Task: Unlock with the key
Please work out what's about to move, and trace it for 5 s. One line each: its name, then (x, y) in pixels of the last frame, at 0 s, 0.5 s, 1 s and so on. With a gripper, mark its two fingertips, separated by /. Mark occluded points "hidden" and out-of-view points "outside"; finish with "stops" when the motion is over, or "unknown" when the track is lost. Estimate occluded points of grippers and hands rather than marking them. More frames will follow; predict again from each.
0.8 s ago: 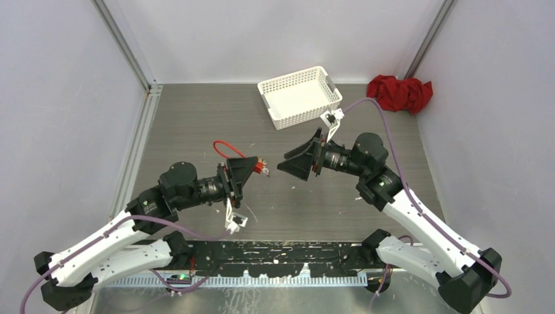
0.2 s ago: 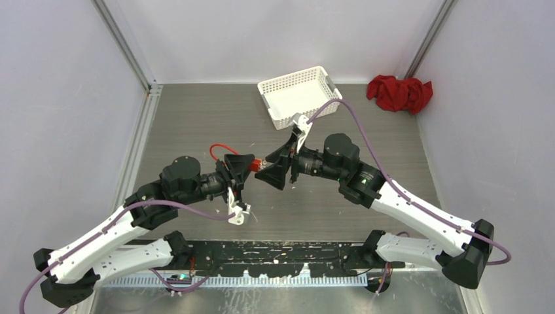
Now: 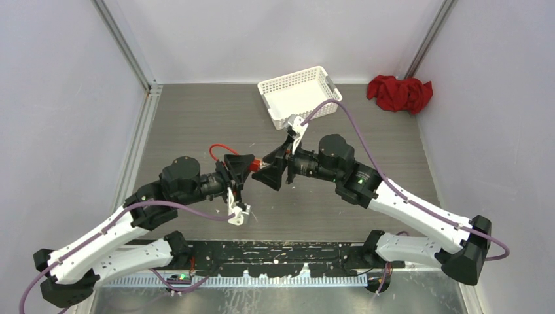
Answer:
red cable lock with keys: (238, 158) (240, 159) (242, 161) (243, 162) (243, 161) (243, 160) (241, 158) (240, 157) (244, 158) (254, 158) (270, 161)
robot's left gripper: (254, 158)/(253, 166) (254, 158)/(253, 166) (247, 155)/(246, 170) (248, 166)/(247, 172) (248, 164)/(247, 173) (249, 169)/(248, 177) (249, 164)/(248, 168) (246, 162)/(246, 163) (238, 162)/(238, 163) (238, 170)/(232, 195) (233, 156)/(234, 188)
robot's right gripper: (253, 174)/(263, 158) (249, 167)/(254, 160) (262, 164)/(264, 160) (262, 172)/(263, 168) (261, 172)/(263, 168) (261, 168)/(263, 164) (258, 170)/(260, 166) (255, 170)/(257, 166) (262, 181)/(264, 177) (284, 156)/(287, 154) (292, 161)/(296, 160)

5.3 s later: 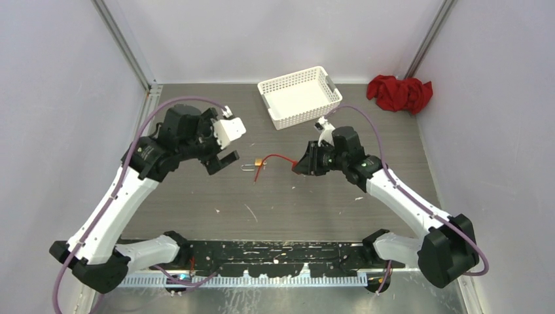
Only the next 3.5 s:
red cable lock with keys: (280, 162) (285, 170) (287, 174) stops
robot's left gripper: (215, 131)/(229, 159) (197, 132)/(219, 149) (197, 139)/(219, 152) (193, 158)/(215, 163) (193, 154)/(216, 158) (190, 154)/(213, 157) stops
robot's right gripper: (295, 169)/(299, 168) (303, 176)/(312, 176) (309, 161)/(332, 163) (361, 159)/(386, 168) (375, 155)/(397, 169) (360, 149)/(383, 157) (353, 149)/(377, 153) (353, 148)/(377, 152)

